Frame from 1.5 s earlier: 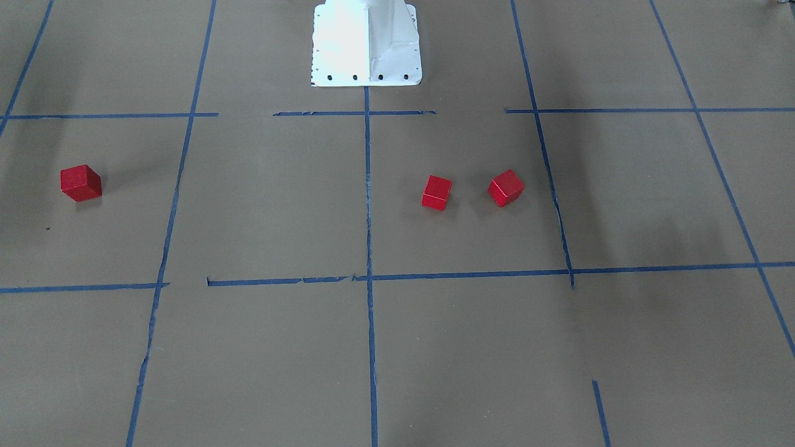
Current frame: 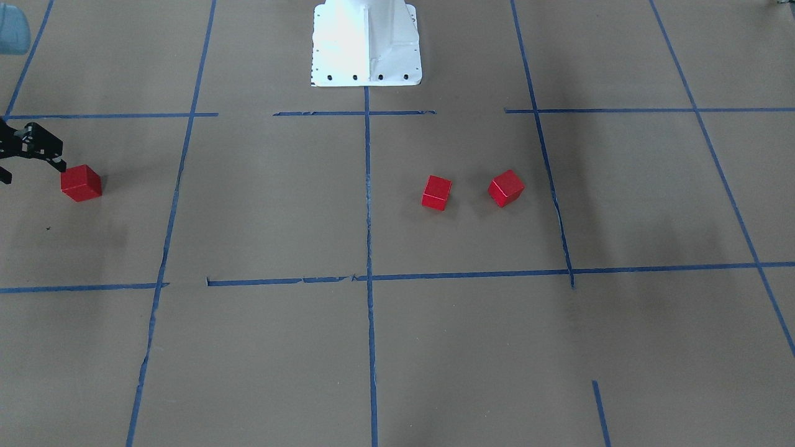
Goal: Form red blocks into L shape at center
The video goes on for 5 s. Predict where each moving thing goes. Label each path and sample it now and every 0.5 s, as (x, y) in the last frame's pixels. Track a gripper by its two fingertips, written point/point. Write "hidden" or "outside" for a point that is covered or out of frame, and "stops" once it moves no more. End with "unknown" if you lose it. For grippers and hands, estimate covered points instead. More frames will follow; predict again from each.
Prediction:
red block: (81, 183) (82, 183) (83, 183) (92, 184) (118, 183) (205, 184) (322, 185) (370, 183) stops
robot's right gripper: (67, 175)/(17, 186) (91, 175)/(44, 186) (105, 179)/(60, 189) (106, 183)/(71, 192) (128, 181)/(101, 188) (229, 178)/(202, 182) (336, 183)/(310, 184) (385, 182)/(361, 182) (386, 187)/(362, 187) (385, 187)/(361, 187) (396, 184)/(356, 185)

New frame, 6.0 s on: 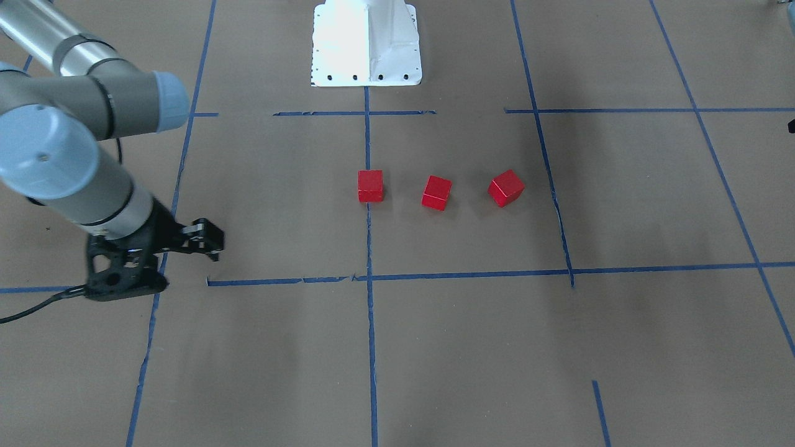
red block: (436, 192) (436, 192) (436, 192) (436, 192) (436, 192) (436, 192) (436, 192) (436, 192) (435, 192) (411, 207) (386, 221)
robot's left gripper: outside/(794, 128) outside outside/(788, 159) (675, 185)/(629, 164) (529, 186)/(485, 173) (470, 194)/(428, 188) (460, 203)/(419, 197) (455, 205)/(417, 200) (445, 207)/(420, 203) (431, 211)/(406, 209) (398, 233)/(372, 235)
robot's right gripper: (222, 257)/(167, 266) (33, 247)/outside outside outside stops

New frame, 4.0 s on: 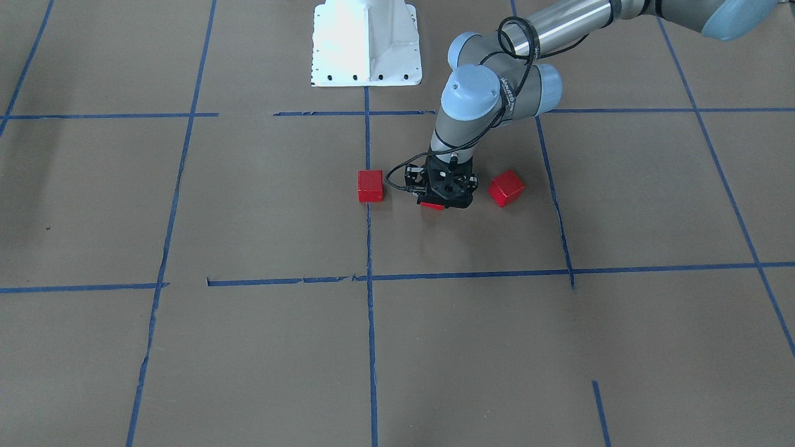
red block: (435, 192) (411, 207) (386, 221) hidden hidden hidden hidden hidden hidden hidden hidden
robot's left gripper: (445, 207)/(420, 203) (431, 211)/(406, 209) (398, 233)/(372, 235) (383, 235)/(357, 238) (386, 229)/(360, 234) (386, 225)/(361, 230) (386, 223)/(360, 227) stops

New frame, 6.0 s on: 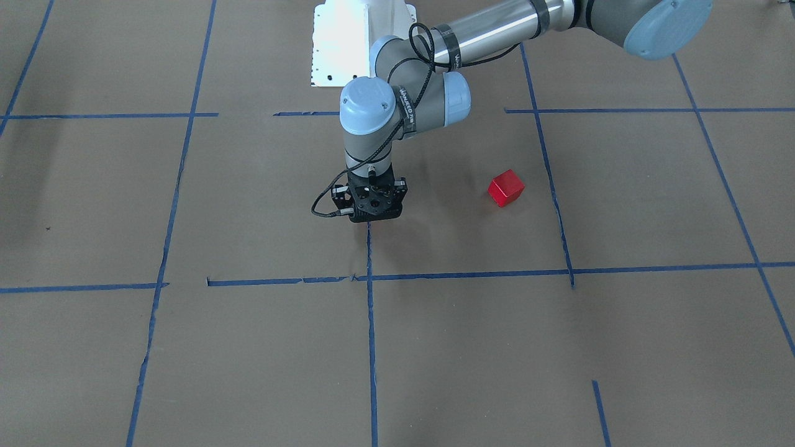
robot's left gripper: (383, 216)/(357, 219) (383, 215)/(357, 218) (383, 215)/(358, 218) (384, 215)/(356, 218) (387, 204)/(344, 207) (449, 189)/(404, 189) (520, 170)/(478, 180) (529, 168)/(493, 187) (523, 177)/(488, 194) (522, 184)/(487, 201) (526, 184)/(491, 201)

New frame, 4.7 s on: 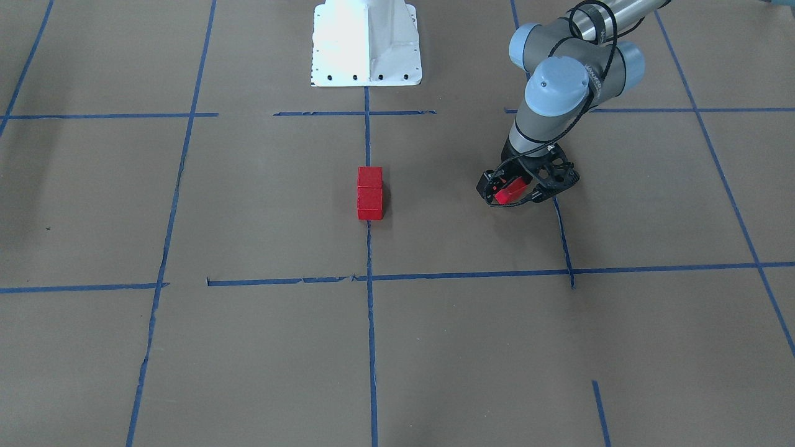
red block: (506, 187) (506, 187) (506, 187) (506, 187) (506, 187) (506, 187) (507, 189) (508, 190) (491, 195) (466, 197) (437, 199)
robot's left gripper: (524, 184)/(489, 200) (525, 183)/(490, 200) (522, 180)/(487, 196) (524, 182)/(489, 199) (522, 182)/(488, 199) (517, 185)/(490, 198) (518, 186)/(491, 199) (517, 189)/(493, 201) (502, 195)/(484, 209) (458, 200)/(453, 222) (424, 203)/(424, 225)

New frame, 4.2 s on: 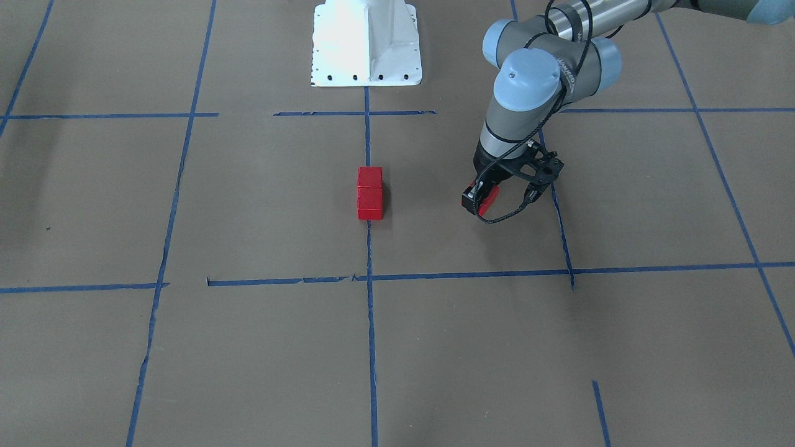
red block: (486, 196) (457, 198) (428, 199) (399, 201) (398, 202) stops
robot's left gripper: (488, 196)/(474, 212) (445, 205)/(444, 228) (417, 198)/(416, 221) (402, 195)/(401, 217) (400, 195)/(399, 217) (400, 198)/(399, 220) (400, 199)/(400, 221) (399, 200)/(399, 222) (398, 202)/(398, 224) (398, 200)/(396, 224) (400, 176)/(393, 214)

